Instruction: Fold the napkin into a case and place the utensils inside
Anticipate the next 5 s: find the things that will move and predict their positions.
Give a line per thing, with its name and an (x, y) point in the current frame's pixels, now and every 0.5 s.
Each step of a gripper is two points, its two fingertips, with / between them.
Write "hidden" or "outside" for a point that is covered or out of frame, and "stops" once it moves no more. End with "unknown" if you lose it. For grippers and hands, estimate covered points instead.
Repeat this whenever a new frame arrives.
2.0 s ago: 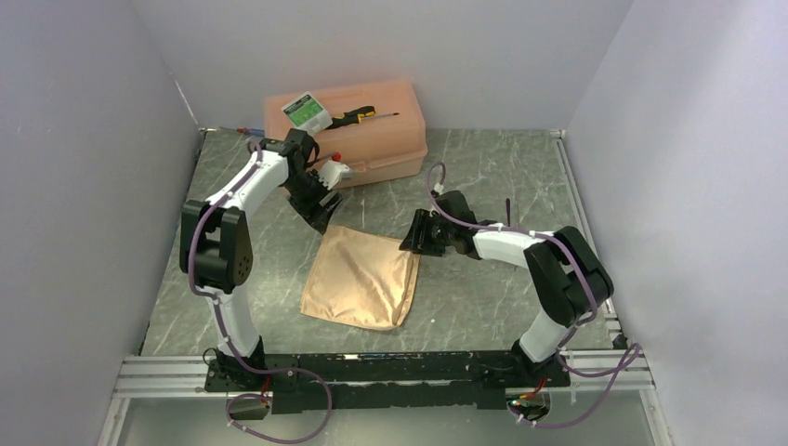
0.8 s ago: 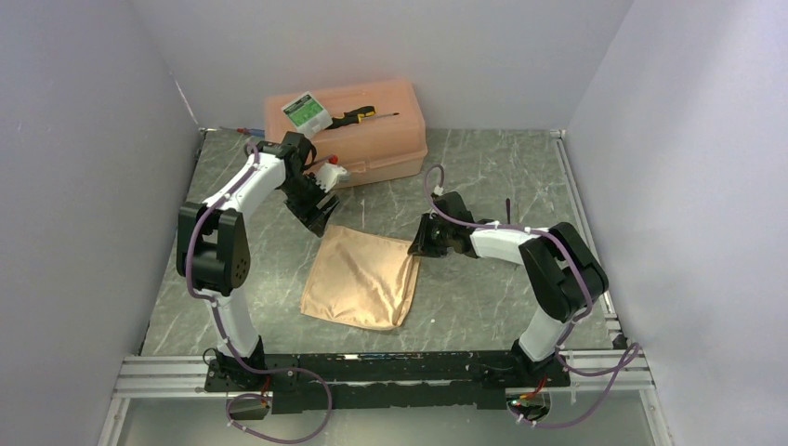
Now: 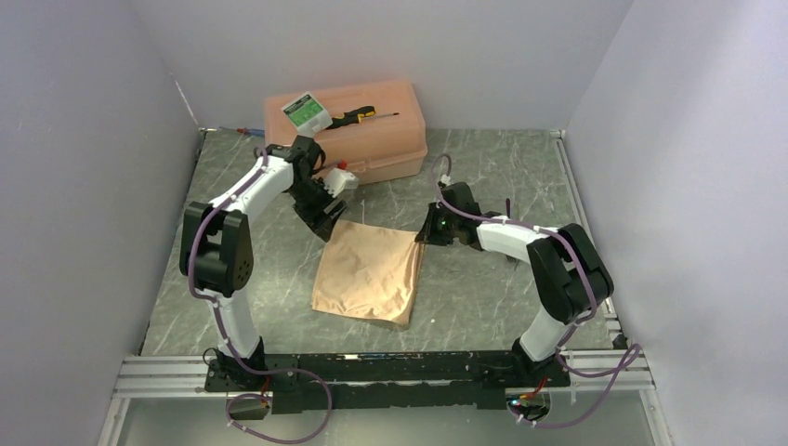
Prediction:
robot's left gripper: (316, 225)/(329, 240) (331, 227)/(343, 242) (327, 215)/(337, 226) (325, 216)/(335, 226) (323, 209)/(338, 222) (345, 227)/(355, 241) (380, 278)/(383, 291) (394, 301)/(395, 312) (389, 293)/(392, 312) (343, 233)/(352, 254) (359, 222)/(368, 235)
robot's right gripper: (418, 239)/(418, 239) (416, 244)/(422, 245) (417, 232)/(422, 232) (404, 256)/(405, 256) (403, 252)/(405, 252) (416, 241)/(416, 242) (415, 241)/(416, 241) (416, 241)/(417, 241) (418, 239)/(421, 240) (407, 253)/(420, 244) (406, 317)/(406, 288)

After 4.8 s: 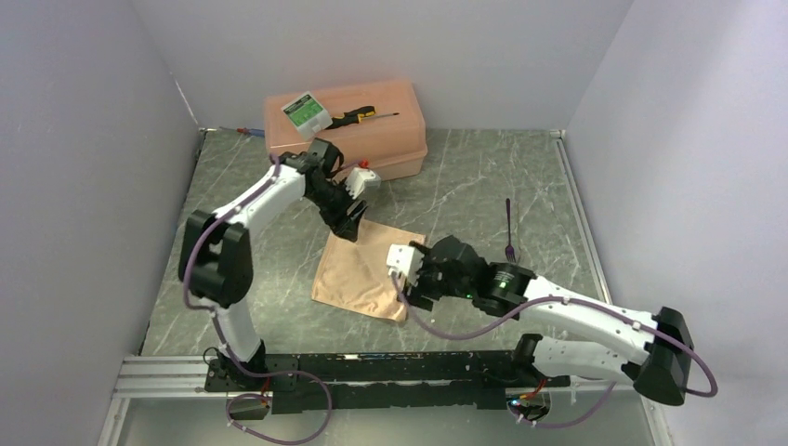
peach cloth napkin: (369, 270) (369, 270) (369, 270) (369, 267) (369, 263) (368, 257) stops
robot's left gripper: (347, 225)/(357, 240) (372, 226)/(380, 240) (378, 242)/(386, 256) (380, 245)/(387, 259) (380, 245)/(387, 259) stops
robot's right gripper: (403, 293)/(411, 264) (413, 331)/(407, 306) (400, 320)/(394, 298) (394, 308)/(394, 306) (395, 287)/(396, 286) (402, 272)/(402, 271) (405, 264)/(406, 263) (412, 264)/(413, 263) (418, 270)/(423, 262) (418, 255)/(430, 244) (401, 261)/(413, 249)

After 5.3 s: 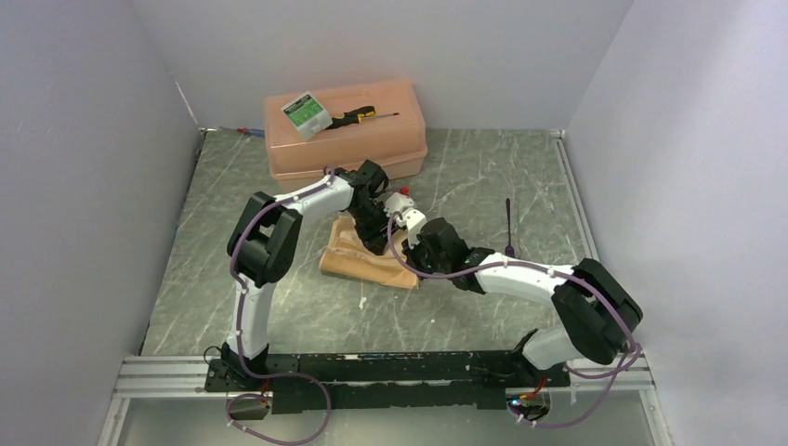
peach cloth napkin: (372, 254) (372, 254) (374, 253) (377, 253) (378, 253) (378, 253) (378, 253) (378, 254) (385, 263) (390, 269) (390, 270)
robot's left gripper: (376, 245)/(381, 255) (376, 236)/(384, 250) (346, 232)/(356, 246) (323, 254)/(334, 265) (318, 251)/(330, 265) (320, 261)/(326, 269) (322, 264)/(325, 267) (320, 261)/(322, 265) (344, 237)/(347, 243) (366, 225)/(370, 235) (362, 198)/(376, 224)
robot's right gripper: (408, 262)/(408, 262) (415, 263)/(415, 263) (418, 265)/(418, 265) (412, 257)/(420, 254) (409, 236)/(421, 232) (412, 239)/(424, 235) (413, 230)/(423, 227) (413, 236)/(419, 235) (419, 274)/(424, 273) (416, 305)/(425, 303) (421, 255)/(433, 253)

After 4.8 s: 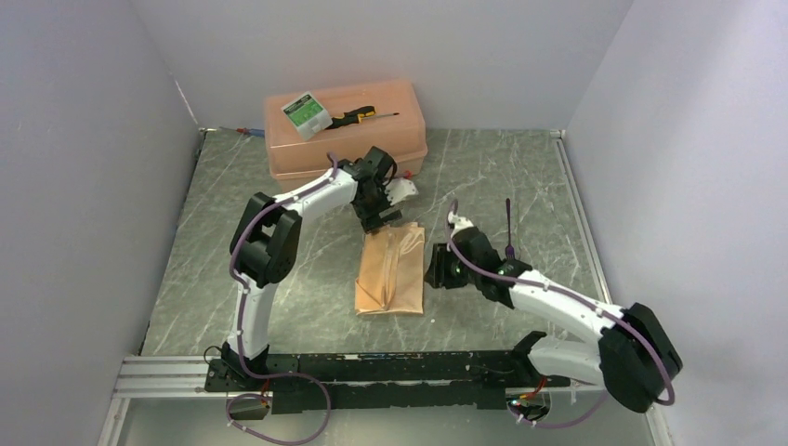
robot's left gripper: (363, 205)/(373, 231) (354, 221)/(367, 243) (371, 287)/(378, 311) (373, 303)/(375, 310) (377, 309)/(377, 309) (374, 319)/(374, 319) (369, 318)/(370, 320) (366, 304)/(368, 316) (369, 293)/(372, 307) (370, 307)/(373, 318) (369, 306)/(369, 312)
robot's right gripper: (425, 277)/(437, 276) (401, 230)/(407, 228) (407, 236)/(410, 235) (409, 235)/(412, 235) (410, 235)/(413, 235) (410, 236)/(413, 235) (414, 230)/(422, 229) (398, 223)/(404, 222) (392, 243)/(394, 243) (393, 221)/(396, 221) (411, 223)/(412, 223)

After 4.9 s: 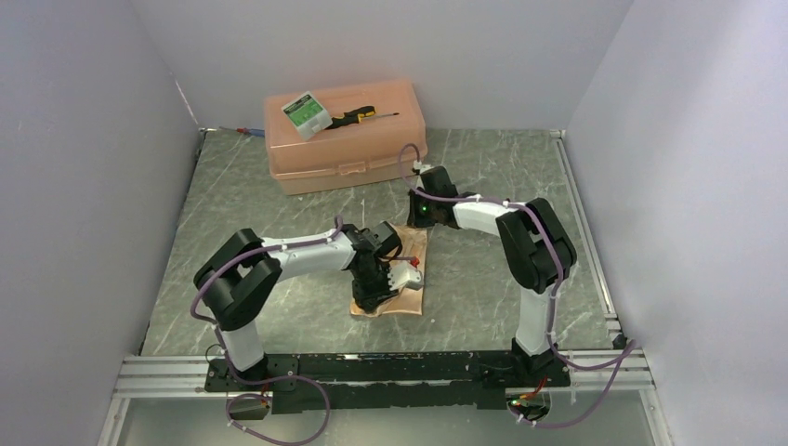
robot's left gripper: (369, 307)/(369, 312) (360, 297)/(359, 302) (347, 272)/(344, 276) (343, 260)/(336, 268) (344, 246)/(336, 265) (330, 259)/(331, 279) (336, 244)/(344, 252) (338, 251)/(344, 254) (340, 254)/(342, 255) (342, 262)/(344, 263) (344, 270)/(344, 270)
robot's right gripper: (409, 223)/(410, 223) (434, 246)/(434, 246) (444, 237)/(451, 237) (398, 241)/(402, 240) (396, 247)/(399, 247) (397, 245)/(401, 244) (371, 243)/(372, 243) (365, 256)/(366, 256) (370, 267)/(370, 267) (366, 270)/(366, 270) (367, 273)/(367, 273)

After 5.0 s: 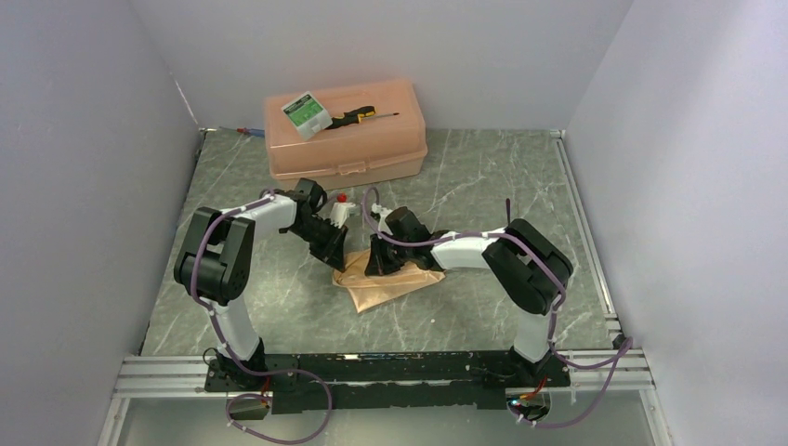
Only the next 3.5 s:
robot's left gripper: (344, 270)/(345, 270) (346, 268)/(346, 268) (349, 272)/(349, 272) (344, 281)/(345, 283) (343, 283)/(345, 286) (344, 282)/(346, 286) (340, 260)/(344, 275) (363, 298)/(356, 319)
robot's right gripper: (367, 273)/(367, 273) (364, 274)/(364, 274) (367, 279)/(367, 279) (368, 254)/(368, 254) (358, 257)/(358, 257) stops

